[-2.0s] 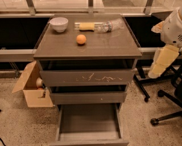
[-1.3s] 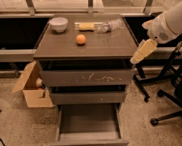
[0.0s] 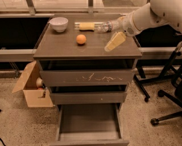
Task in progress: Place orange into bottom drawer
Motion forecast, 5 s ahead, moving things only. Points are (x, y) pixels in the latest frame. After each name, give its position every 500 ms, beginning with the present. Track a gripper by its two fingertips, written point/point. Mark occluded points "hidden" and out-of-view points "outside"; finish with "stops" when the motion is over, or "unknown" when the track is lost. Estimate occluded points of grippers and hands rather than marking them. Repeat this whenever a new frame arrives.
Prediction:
orange: (81, 39) (81, 39) (81, 39) (81, 39) (81, 39) (81, 39) (81, 39) (82, 37) (80, 34) (78, 32) (76, 34)
robot gripper: (106, 49)/(118, 20) (91, 46)/(104, 20) (83, 45)/(96, 22) (80, 45)/(91, 24) (77, 47)/(88, 28) (76, 46)/(84, 30) (75, 44)/(79, 36) (77, 42)/(80, 34) (76, 38)/(79, 30) (74, 37)/(77, 28) (72, 40)/(74, 29)

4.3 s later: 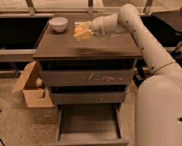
orange: (79, 32) (77, 33) (75, 41) (74, 53) (73, 66) (75, 76) (81, 91) (82, 101) (82, 106) (86, 116) (89, 125)
robot gripper: (75, 36)/(78, 28) (73, 39)/(75, 28) (71, 48)/(73, 37) (70, 60)/(72, 49) (69, 72)/(71, 61) (71, 83)/(73, 71) (76, 97)/(78, 86) (77, 106)/(80, 96) (78, 112)/(80, 101) (82, 121)/(84, 112) (85, 130)/(87, 121)

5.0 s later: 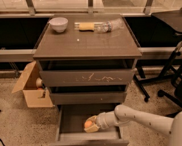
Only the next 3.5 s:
orange: (89, 125) (90, 129) (93, 130) (96, 129) (98, 127) (99, 126) (98, 128) (96, 135)
robot gripper: (85, 130)/(87, 121) (87, 134)/(89, 125) (90, 134)/(92, 126) (93, 133)/(95, 126) (95, 131)/(97, 124) (96, 129)/(99, 121) (96, 130)/(101, 117) (98, 132)/(103, 114)

